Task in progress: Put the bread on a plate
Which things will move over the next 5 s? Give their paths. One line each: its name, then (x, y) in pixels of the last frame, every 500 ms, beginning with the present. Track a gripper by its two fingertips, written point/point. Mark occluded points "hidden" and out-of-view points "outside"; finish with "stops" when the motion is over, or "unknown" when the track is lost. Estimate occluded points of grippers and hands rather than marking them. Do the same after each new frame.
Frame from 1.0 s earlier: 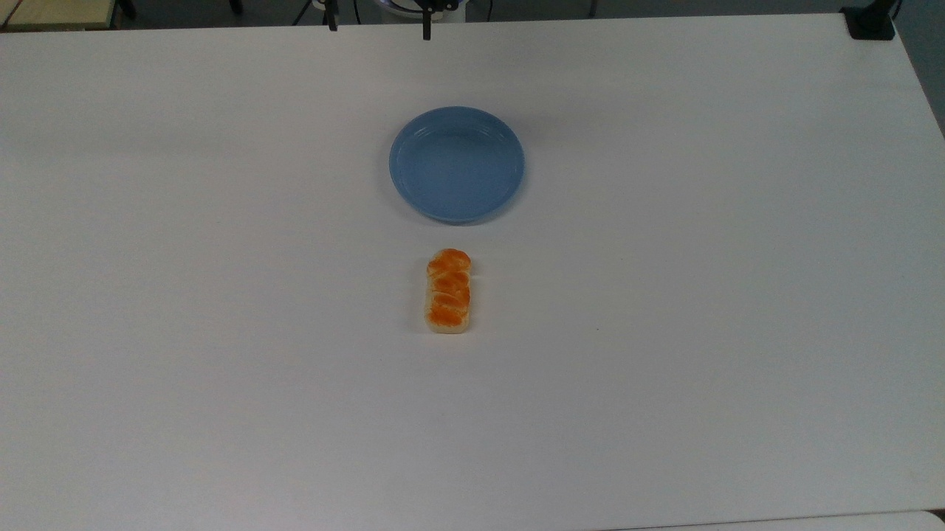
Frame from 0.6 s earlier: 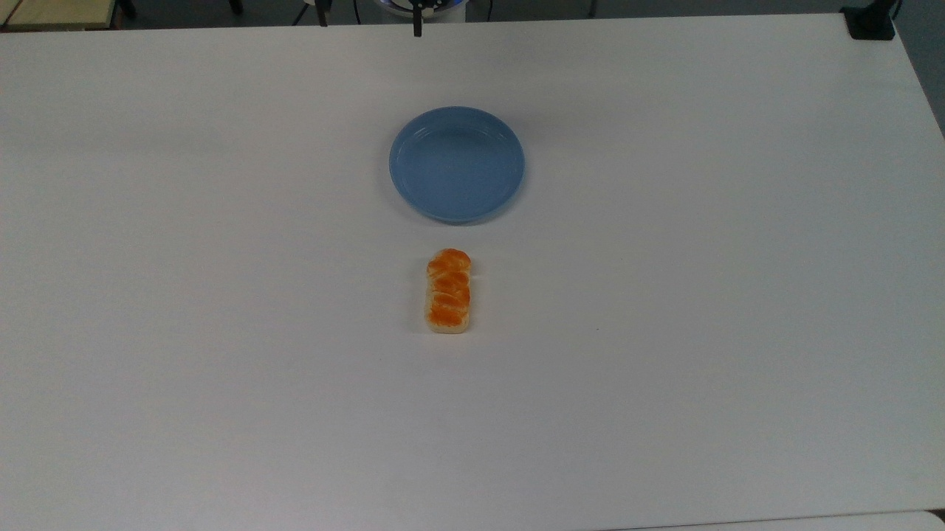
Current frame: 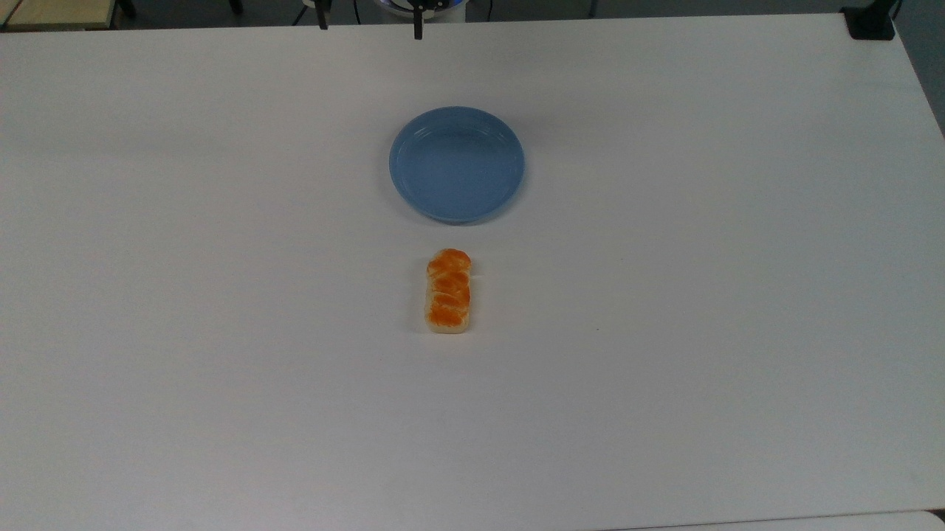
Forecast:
orange bread loaf: (449, 291) (449, 291) (449, 291) (449, 291) (449, 291) (449, 291) (449, 291) (449, 293) (439, 252) (435, 161) (449, 154)
gripper: (329, 25)/(413, 33) (337, 70)/(419, 78) (360, 156)/(437, 161) (382, 191)/(456, 195) (391, 220)/(463, 224) (420, 277)/(487, 281) (422, 293)/(476, 297) (429, 297)/(468, 299) (419, 264)/(460, 268) (414, 159)/(452, 158) (433, 158)/(469, 155)

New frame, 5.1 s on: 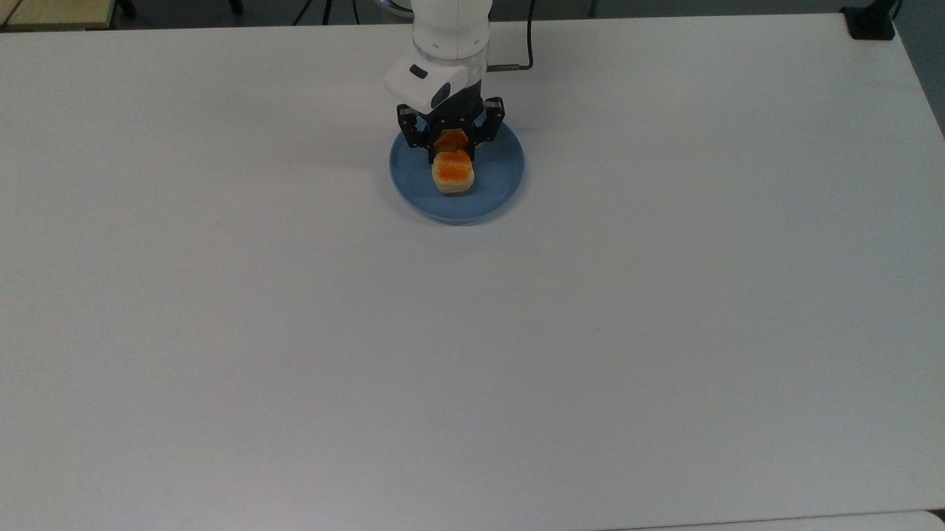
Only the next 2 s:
gripper: (434, 163)/(469, 160) (434, 173)/(472, 172) (420, 156)/(483, 156) (375, 83)/(451, 89) (330, 21)/(413, 26)

